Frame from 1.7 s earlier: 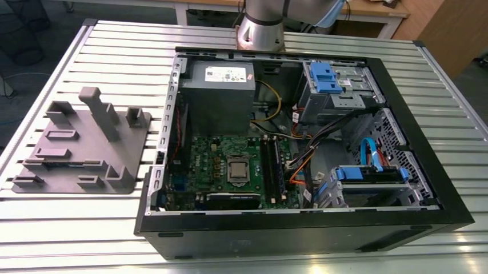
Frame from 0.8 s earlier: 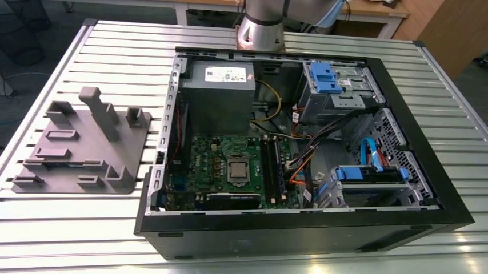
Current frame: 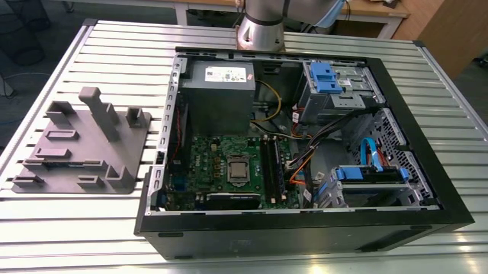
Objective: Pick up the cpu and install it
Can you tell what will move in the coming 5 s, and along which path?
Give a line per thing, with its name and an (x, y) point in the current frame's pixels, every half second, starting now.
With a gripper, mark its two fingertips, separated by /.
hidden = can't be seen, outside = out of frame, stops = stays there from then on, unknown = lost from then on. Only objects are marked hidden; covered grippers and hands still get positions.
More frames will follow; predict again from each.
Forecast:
gripper: outside outside outside outside outside (300, 2)/(299, 2) (298, 12)/(297, 12) (295, 22)/(295, 22) (293, 31)/(293, 31) (291, 40)/(291, 40) (289, 48)/(289, 48)

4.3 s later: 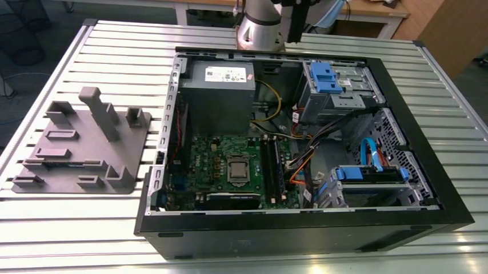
gripper: (292, 36)/(291, 36) (290, 45)/(289, 45) (288, 53)/(288, 53) (287, 60)/(286, 60) (285, 67)/(285, 67) (284, 74)/(283, 74) (282, 80)/(282, 80) (281, 86)/(281, 86) (280, 92)/(279, 92) (279, 97)/(278, 97) (278, 102)/(277, 102)

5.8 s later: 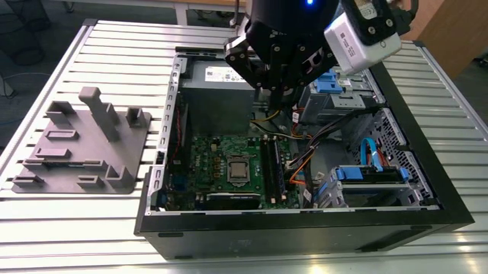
gripper: (276, 109)/(276, 109) (275, 113)/(275, 113) (274, 117)/(274, 117) (274, 120)/(273, 120) (273, 124)/(272, 124) (272, 126)/(272, 126) (272, 126)/(272, 126) (272, 129)/(271, 129) (271, 132)/(270, 132) stops

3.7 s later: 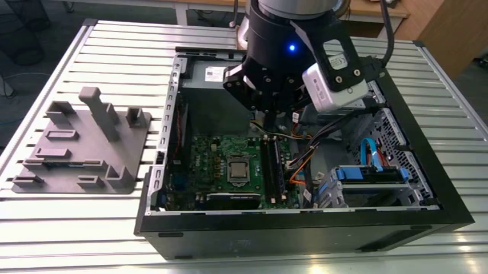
gripper: (271, 130)/(271, 130) (270, 133)/(270, 133) (269, 131)/(269, 131) (268, 134)/(268, 134) (267, 138)/(267, 138) (267, 139)/(267, 139) (267, 140)/(266, 140) (266, 143)/(266, 143) stops

